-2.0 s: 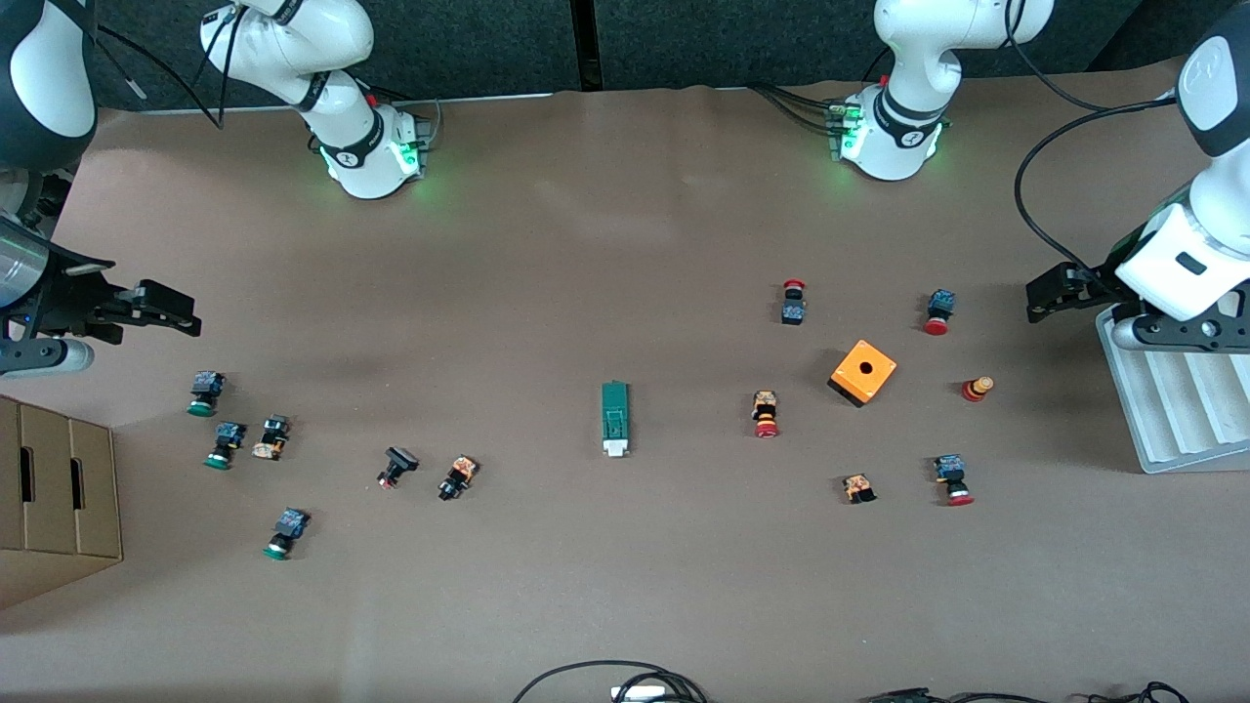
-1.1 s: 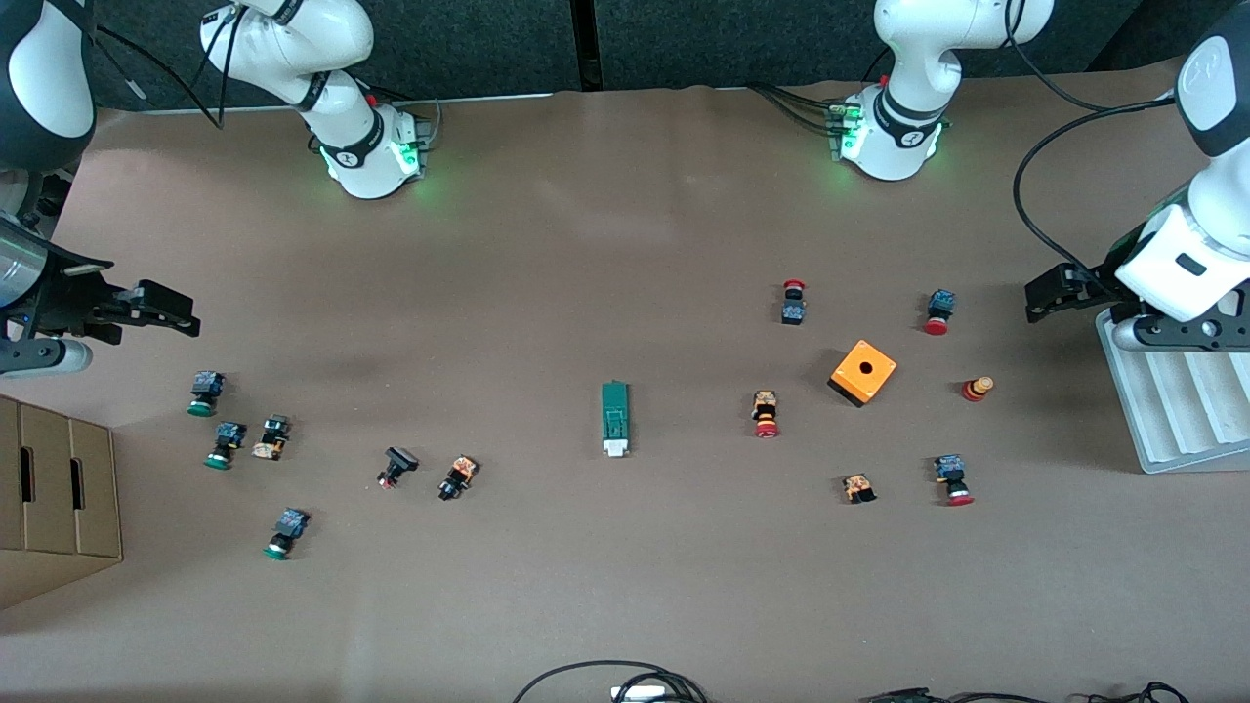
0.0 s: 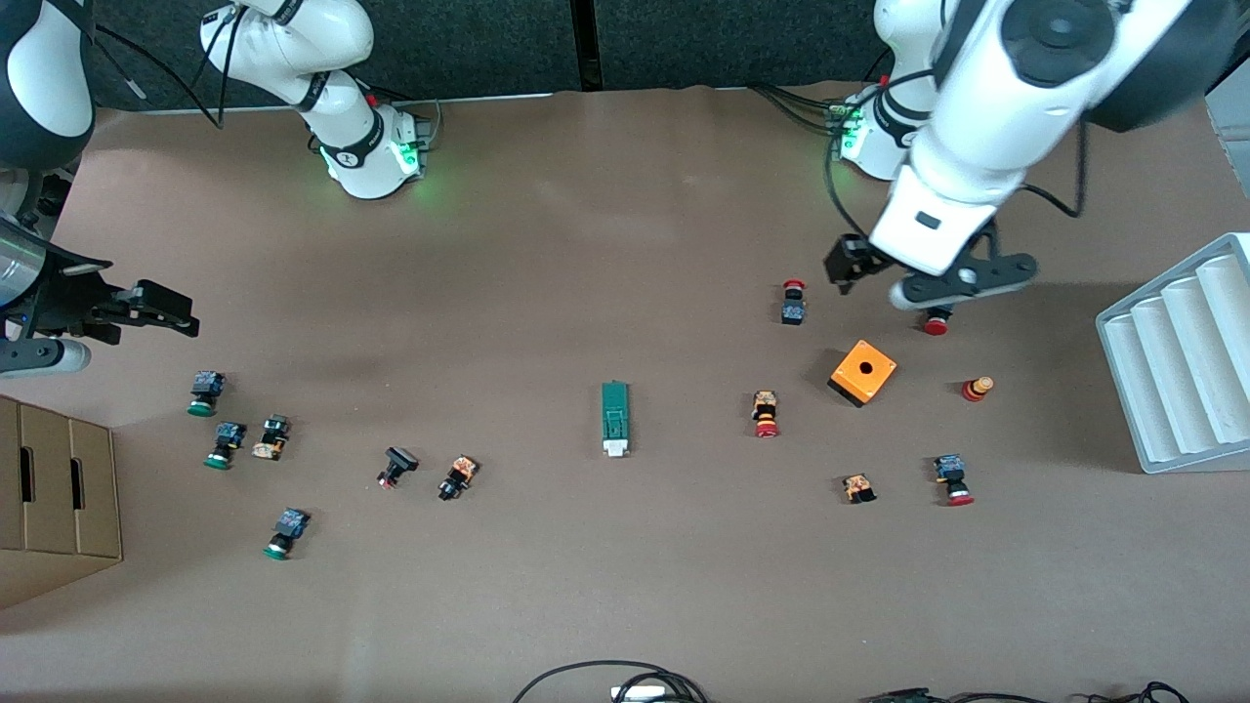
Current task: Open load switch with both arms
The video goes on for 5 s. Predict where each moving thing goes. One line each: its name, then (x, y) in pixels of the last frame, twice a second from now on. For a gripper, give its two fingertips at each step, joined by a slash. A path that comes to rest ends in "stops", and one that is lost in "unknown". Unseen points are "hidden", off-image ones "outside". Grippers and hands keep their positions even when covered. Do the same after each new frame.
robot's left gripper: (843, 289)/(915, 274) (775, 300)/(844, 285) (699, 316)/(764, 297) (645, 332)/(706, 312) (606, 347)/(662, 329) (588, 362)/(642, 350) (580, 382)/(631, 378) (588, 392)/(637, 389) (595, 398)/(640, 396) (590, 399)/(630, 398) (595, 402)/(629, 401)
robot's right gripper: (121, 338)/(193, 331) (119, 339)/(191, 332) (118, 340)/(191, 334) (116, 340)/(189, 334) (114, 341)/(187, 334) (114, 341)/(187, 335) (116, 342)/(187, 336) (123, 346)/(194, 341) (146, 359)/(215, 352) (203, 386)/(270, 384) (282, 409)/(340, 423)

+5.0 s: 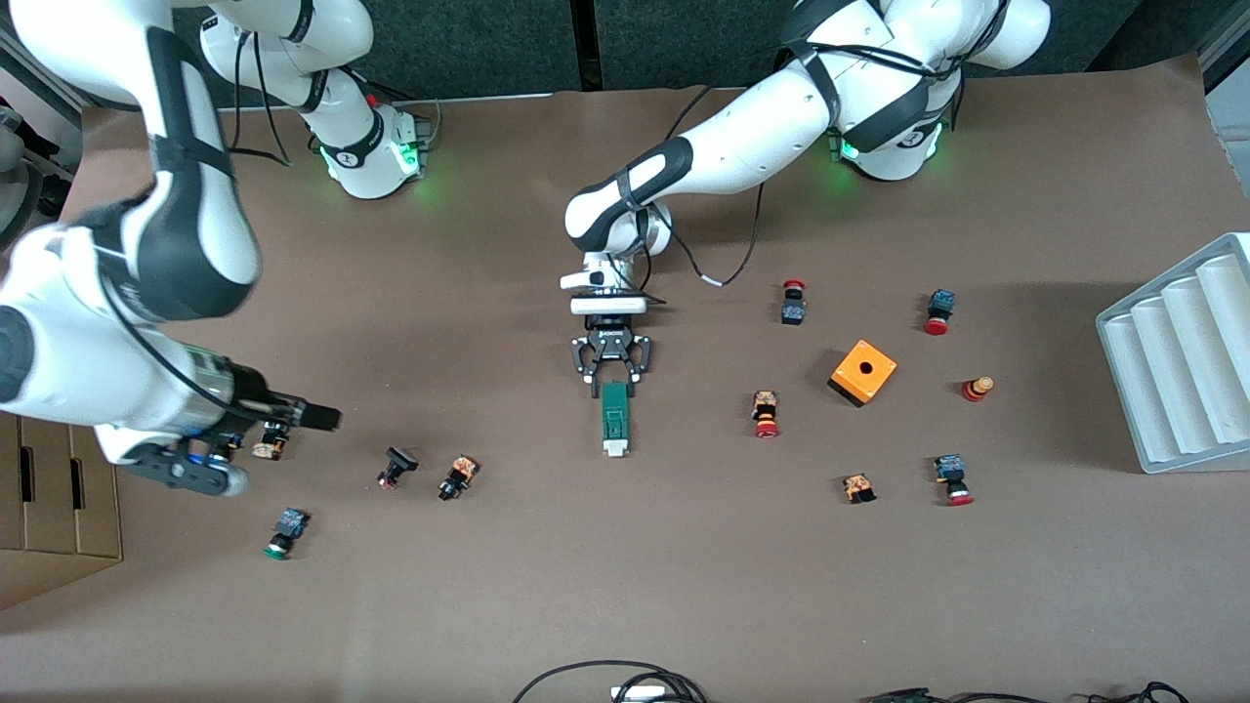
robot's right gripper: (282, 409)/(340, 423) (400, 425)/(445, 459) (506, 430)/(534, 478) (588, 433)/(598, 486) (609, 436)/(610, 488) (612, 424)/(614, 471) (618, 416)/(620, 462) (616, 417)/(618, 462) (617, 420)/(619, 458) stops

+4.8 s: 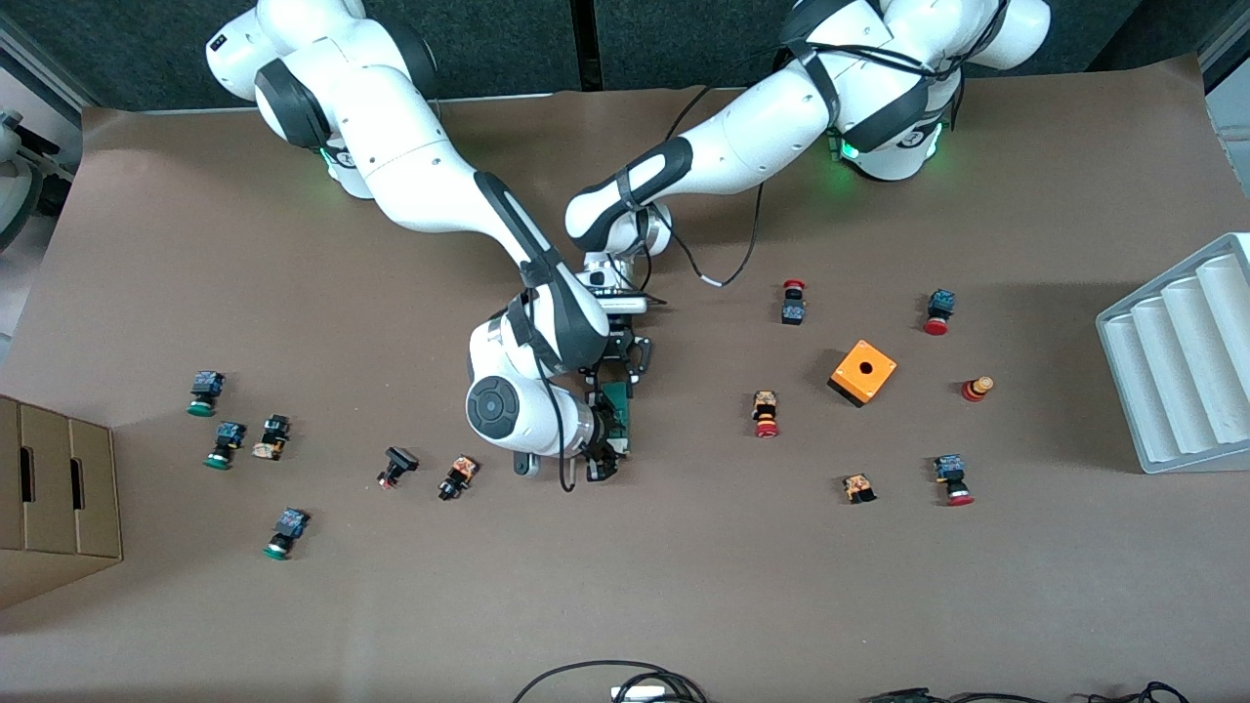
robot's right gripper: (620, 428)/(621, 453) (617, 427)/(618, 453) (617, 427)/(618, 453) (614, 424)/(616, 450) (614, 414)/(616, 440) (613, 406)/(615, 431) (613, 404)/(615, 430) (613, 402)/(616, 428) (614, 402)/(616, 425) (611, 398)/(613, 421) (609, 390)/(611, 412)

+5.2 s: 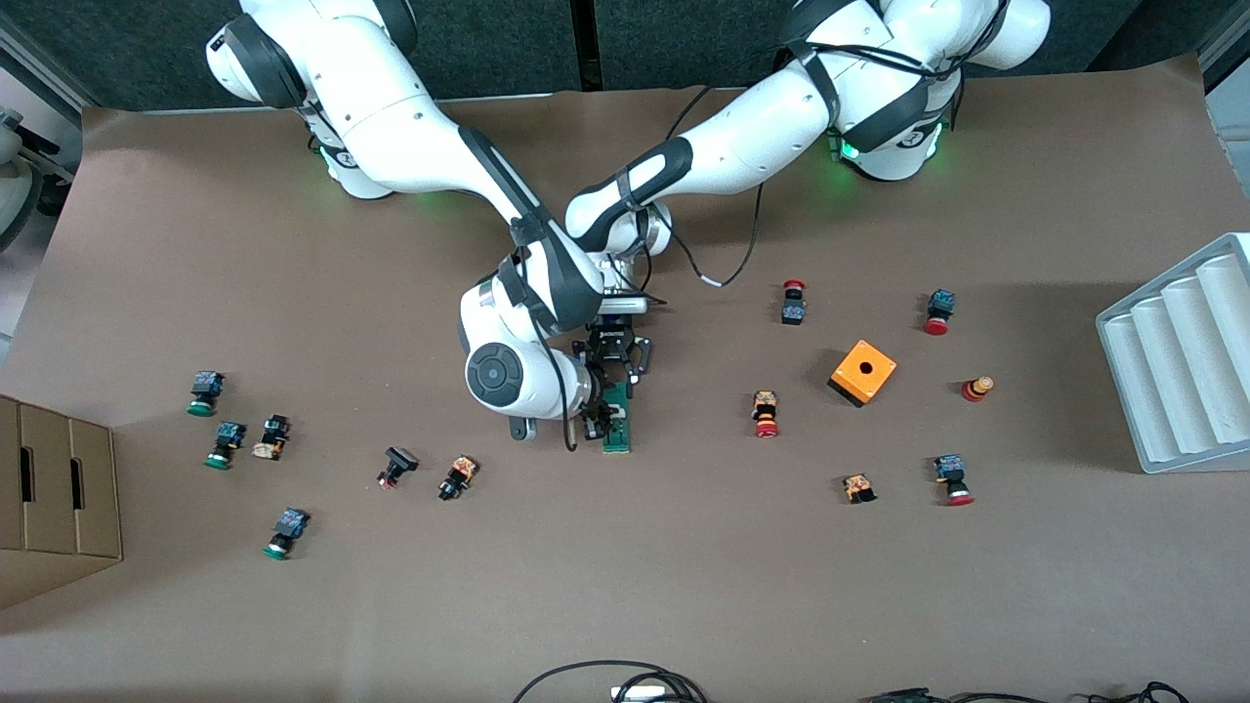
robot's left gripper: (598, 404)/(628, 403) (598, 404)/(628, 403) (598, 404)/(628, 403) (598, 404)/(628, 403) (598, 404)/(628, 403) (598, 404)/(628, 403) (588, 399)/(637, 397) (591, 397)/(639, 391) (590, 383)/(637, 379) (598, 371)/(644, 373) (622, 365)/(669, 381)
robot's right gripper: (609, 386)/(612, 409) (610, 381)/(614, 403) (612, 377)/(615, 399) (610, 374)/(614, 395) (609, 373)/(614, 397) (582, 380)/(592, 428) (496, 381)/(526, 431) (368, 360)/(417, 394) (229, 350)/(289, 361) (148, 330)/(216, 332) (143, 331)/(212, 333)

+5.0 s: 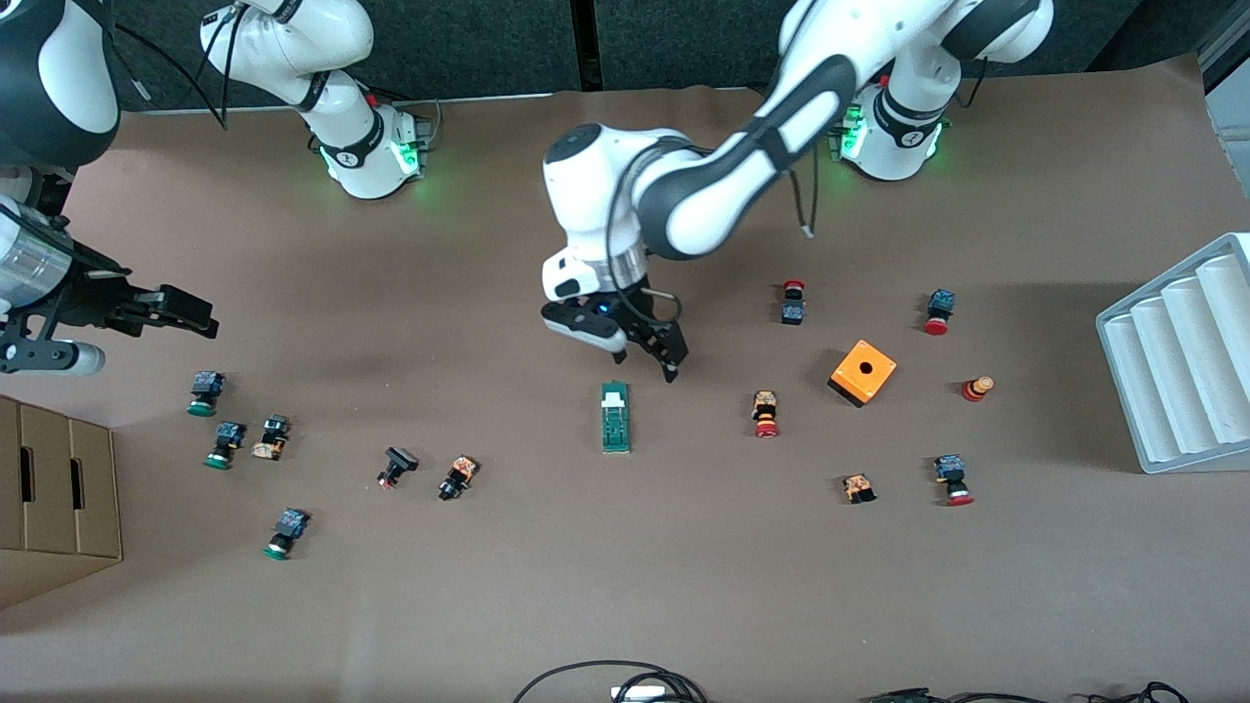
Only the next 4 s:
robot's left gripper: (622, 365)/(669, 381) (665, 365)/(723, 393) (759, 346)/(831, 370) (854, 347)/(934, 363) (991, 327)/(1073, 340) (1034, 328)/(1117, 334) (1050, 328)/(1135, 333) (1038, 323)/(1123, 329) (1041, 321)/(1125, 327)

